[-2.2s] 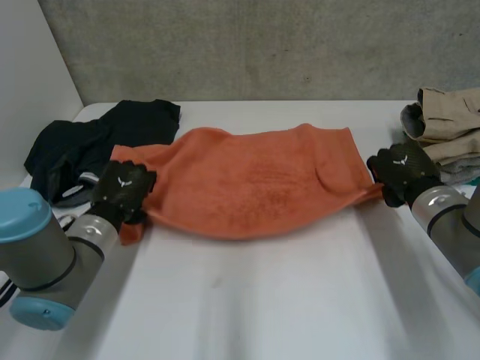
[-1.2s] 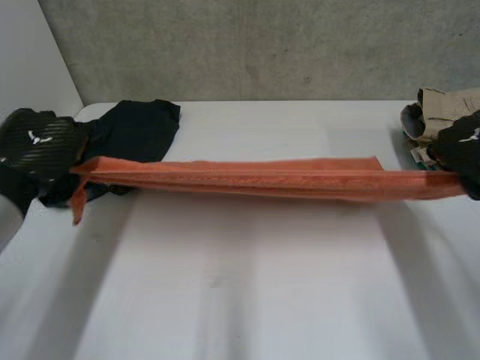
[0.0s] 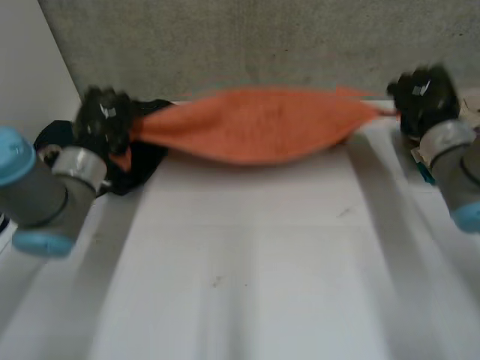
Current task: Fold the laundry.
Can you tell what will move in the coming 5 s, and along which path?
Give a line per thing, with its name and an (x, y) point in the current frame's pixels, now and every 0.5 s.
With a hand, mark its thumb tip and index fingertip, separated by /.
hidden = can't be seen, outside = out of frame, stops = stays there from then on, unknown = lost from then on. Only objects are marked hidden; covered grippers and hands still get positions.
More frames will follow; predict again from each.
orange towel: (257, 125) (270, 246) (264, 232) (259, 218) (253, 203) (251, 202) (253, 203) (271, 207) (325, 221) (271, 219) (268, 224)
left robot hand: (122, 150)/(133, 129) (107, 306)/(133, 279) (110, 271)/(134, 245) (114, 236)/(136, 211) (117, 202)/(137, 176) (118, 173)/(126, 154) (127, 186)/(134, 142) (147, 196)/(159, 126) (139, 188)/(157, 114) (141, 193)/(156, 117) (156, 193)/(177, 117)
right robot hand: (407, 130)/(397, 111) (474, 266)/(449, 244) (444, 249)/(419, 215) (413, 231)/(390, 187) (383, 213)/(361, 158) (401, 233)/(378, 174) (410, 225)/(392, 184) (421, 216)/(412, 200) outside (198, 238)/(179, 219) (276, 232)/(254, 189)

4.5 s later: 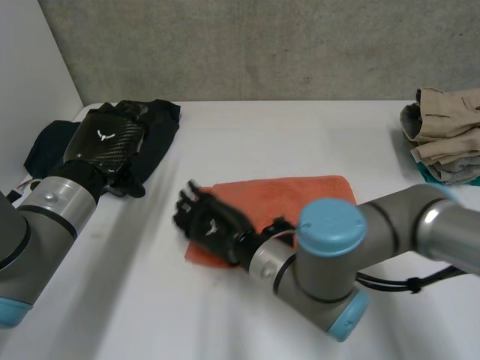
orange towel: (271, 219) (268, 224) (263, 227) (256, 227) (249, 227) (249, 227) (246, 223) (260, 196) (388, 143) (464, 110) (463, 110)
left robot hand: (141, 193)/(156, 117) (156, 193)/(177, 117) (176, 205)/(196, 132) (201, 234)/(211, 169) (227, 263)/(226, 205) (230, 196)/(260, 126) (257, 196)/(302, 124) (252, 192)/(298, 120) (244, 183)/(289, 108) (246, 177)/(292, 98) (221, 125)/(240, 48)
right robot hand: (198, 238)/(179, 219) (276, 232)/(254, 189) (318, 231)/(294, 174) (304, 238)/(282, 181) (289, 244)/(270, 188) (293, 241)/(264, 178) (270, 266)/(240, 208) (263, 229)/(243, 195) outside outside outside

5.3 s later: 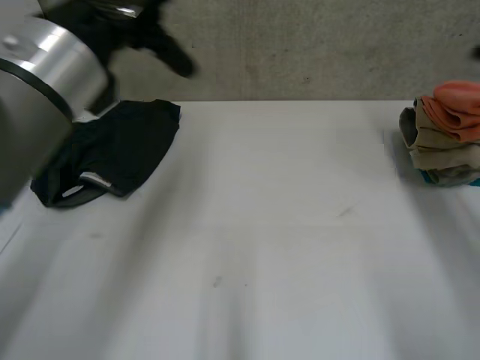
dark navy shorts: (103, 151) (107, 150) (127, 144) (201, 166) (229, 187) (244, 178) (260, 204) (262, 204) (261, 199) (265, 174) (272, 136)
left robot hand: (190, 72)/(180, 0) (93, 144)/(108, 121) (139, 116)/(150, 103) (174, 142)/(193, 117) (150, 172)/(179, 135) (159, 153)/(172, 137) (199, 195)/(221, 150) (200, 259)/(211, 206) (180, 264)/(187, 222) (161, 200)/(170, 171) (152, 117)/(163, 92)
right robot hand: (473, 54)/(478, 15) (363, 215)/(331, 146) (371, 230)/(341, 163) (353, 229)/(326, 161) (325, 230)/(303, 164) (353, 142)/(339, 120) (344, 142)/(332, 120) (337, 234)/(320, 183) (329, 250)/(312, 210) (340, 184)/(327, 163) (365, 99)/(354, 81)

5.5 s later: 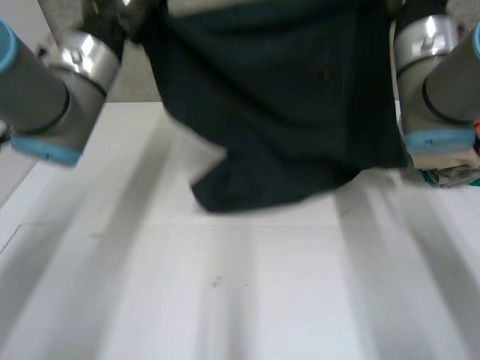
dark navy shorts: (279, 97) (254, 146) (261, 238) (267, 216) (266, 197) (266, 197) (317, 209) (287, 217) (281, 218) (281, 218) (278, 207)
left robot hand: (143, 34)/(156, 13) (157, 163)/(171, 138) (167, 321)/(179, 288) (195, 194)/(208, 169) (199, 154)/(223, 105) (191, 165)/(222, 106) (189, 166)/(216, 88) (202, 150)/(227, 68) (249, 216)/(265, 154) (239, 182)/(268, 124) (282, 180)/(344, 106)
right robot hand: (390, 13)/(381, 0) (345, 128)/(332, 109) (396, 267)/(361, 235) (379, 196)/(362, 174) (355, 160)/(343, 115) (357, 241)/(345, 210) (419, 178)/(407, 157) (292, 202)/(254, 140) (318, 218)/(301, 155) (339, 212)/(317, 148) (302, 245)/(283, 194)

